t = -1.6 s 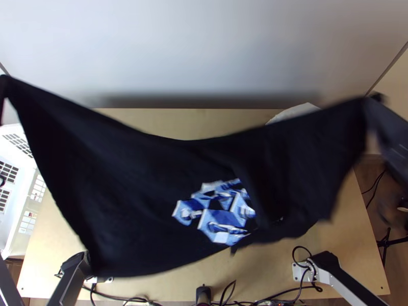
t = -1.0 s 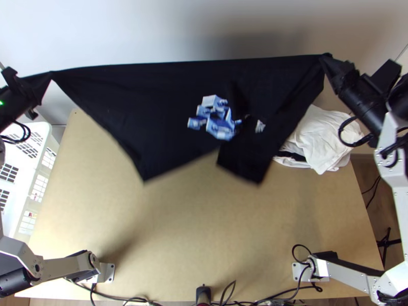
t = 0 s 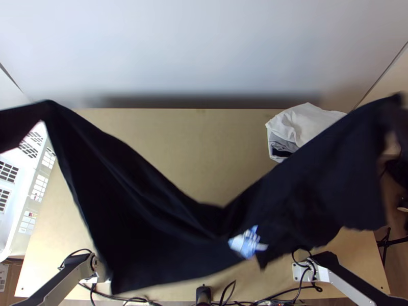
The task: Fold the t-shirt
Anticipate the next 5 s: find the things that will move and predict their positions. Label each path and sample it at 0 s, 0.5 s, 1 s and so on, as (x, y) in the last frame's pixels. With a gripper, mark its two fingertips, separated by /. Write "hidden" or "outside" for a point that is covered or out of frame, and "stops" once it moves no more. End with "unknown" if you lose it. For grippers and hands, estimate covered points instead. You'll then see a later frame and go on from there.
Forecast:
black printed t-shirt: (210, 204) (204, 205) (202, 204) (202, 200) (197, 192) (193, 182) (193, 180) (193, 180) (193, 182) (193, 186) (194, 190)
robot's left gripper: (61, 102)/(61, 102) (112, 135)/(112, 135) (118, 149)/(118, 149) (121, 136)/(121, 136) (122, 128)/(122, 128) (113, 124)/(113, 124) (112, 127)/(112, 127) (113, 124)/(113, 124) (115, 131)/(115, 131) (113, 147)/(113, 147) (109, 159)/(109, 159)
robot's right gripper: (363, 97)/(363, 97) (282, 134)/(282, 135) (280, 132)/(280, 133) (260, 119)/(261, 119) (253, 115)/(254, 115) (254, 112)/(254, 112) (250, 112)/(251, 112) (253, 111)/(253, 111) (260, 113)/(261, 113) (266, 127)/(266, 127) (265, 143)/(265, 143)

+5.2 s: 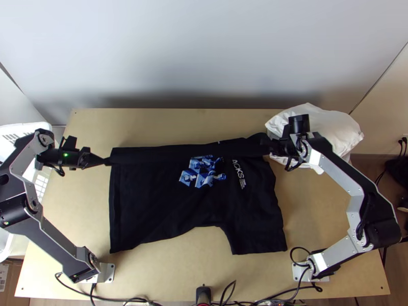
robot's left gripper: (107, 162)/(107, 162) (108, 172)/(108, 172) (113, 178)/(115, 176) (105, 169)/(115, 165) (110, 162)/(121, 161) (110, 157)/(121, 157) (112, 153)/(124, 153) (114, 149)/(126, 148) (109, 145)/(122, 144) stops
robot's right gripper: (268, 147)/(268, 147) (269, 158)/(270, 158) (264, 168)/(268, 169) (260, 166)/(282, 171) (258, 212)/(282, 217) (264, 231)/(288, 235) (270, 234)/(293, 238) (264, 242)/(287, 243) (272, 240)/(276, 240) (265, 225)/(265, 225) (248, 196)/(248, 196)

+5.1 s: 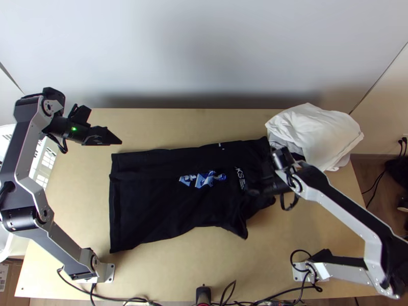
robot's left gripper: (111, 145)/(123, 144) (111, 147)/(123, 146) (111, 149)/(123, 148) (105, 166)/(119, 163) (98, 203)/(116, 201) (100, 235)/(123, 237) (109, 249)/(132, 248) (117, 253)/(139, 252) (112, 249)/(132, 250) (132, 239)/(132, 239) (134, 232)/(134, 232)
robot's right gripper: (246, 191)/(246, 191) (243, 171)/(243, 171) (237, 160)/(256, 166) (256, 181)/(277, 189) (254, 190)/(276, 198) (254, 195)/(276, 202) (252, 196)/(274, 203) (251, 196)/(273, 202) (252, 197)/(274, 203) (252, 197)/(274, 203) (253, 188)/(274, 194)

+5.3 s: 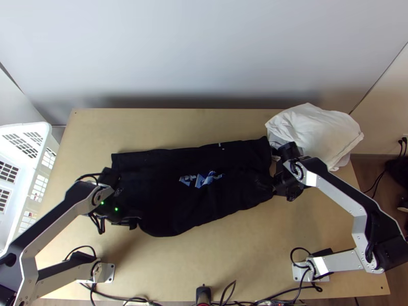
black printed t-shirt: (187, 184) (191, 182) (192, 178) (191, 177) (188, 175) (185, 172) (183, 171) stops
robot's left gripper: (135, 227)/(135, 227) (134, 215)/(134, 215) (125, 193)/(125, 193) (124, 188)/(124, 188) (113, 178)/(113, 178) (112, 177)/(112, 177) (110, 175)/(110, 175) (114, 171)/(114, 171) (117, 178)/(117, 178) stops
robot's right gripper: (254, 189)/(272, 194) (255, 197)/(273, 202) (254, 195)/(272, 200) (262, 189)/(265, 190) (268, 180)/(268, 180) (267, 160)/(267, 161) (261, 154)/(261, 155) (256, 153)/(256, 154) (245, 144)/(263, 151) (219, 143)/(240, 147) (201, 160)/(222, 155)

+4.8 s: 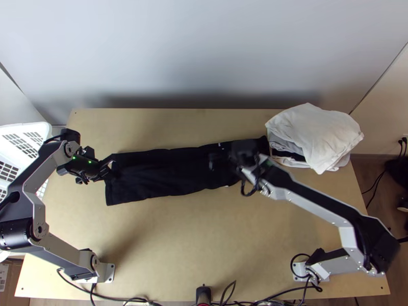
black printed t-shirt: (183, 170) (183, 170) (183, 170) (183, 170) (183, 170) (183, 170) (183, 170) (183, 169) (184, 169) (178, 169) (171, 169)
robot's left gripper: (116, 178)/(116, 178) (115, 172)/(115, 172) (106, 171)/(121, 162) (95, 170)/(110, 160) (87, 188)/(103, 176) (96, 186)/(109, 173) (106, 179)/(116, 165) (118, 178)/(127, 164) (123, 180)/(132, 167) (110, 181)/(123, 172) (96, 183)/(111, 175)
robot's right gripper: (205, 155)/(226, 152) (199, 164)/(219, 159) (204, 152)/(224, 149) (196, 142)/(218, 143) (168, 154)/(187, 161) (167, 159)/(185, 167) (170, 161)/(187, 168) (171, 161)/(188, 168) (173, 156)/(190, 164) stops

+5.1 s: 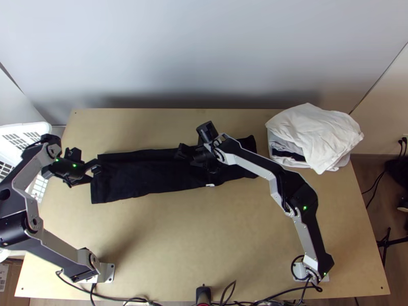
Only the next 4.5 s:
black printed t-shirt: (170, 170) (170, 170) (170, 170) (171, 169) (174, 168) (176, 166) (181, 164) (195, 161) (209, 160) (217, 162)
robot's left gripper: (97, 181)/(112, 174) (98, 182)/(111, 173) (88, 183)/(102, 176) (109, 177)/(120, 169) (122, 168)/(122, 167) (121, 160)/(121, 159) (130, 149)/(131, 149) (162, 139)/(163, 139) (204, 144)/(205, 144) (228, 157)/(229, 157)
robot's right gripper: (172, 158)/(189, 165) (160, 156)/(178, 163) (161, 158)/(179, 165) (161, 159)/(179, 166) (157, 158)/(176, 164) (156, 168)/(174, 174) (164, 144)/(182, 152) (201, 130)/(217, 141) (237, 129)/(251, 142) (267, 131)/(280, 145)

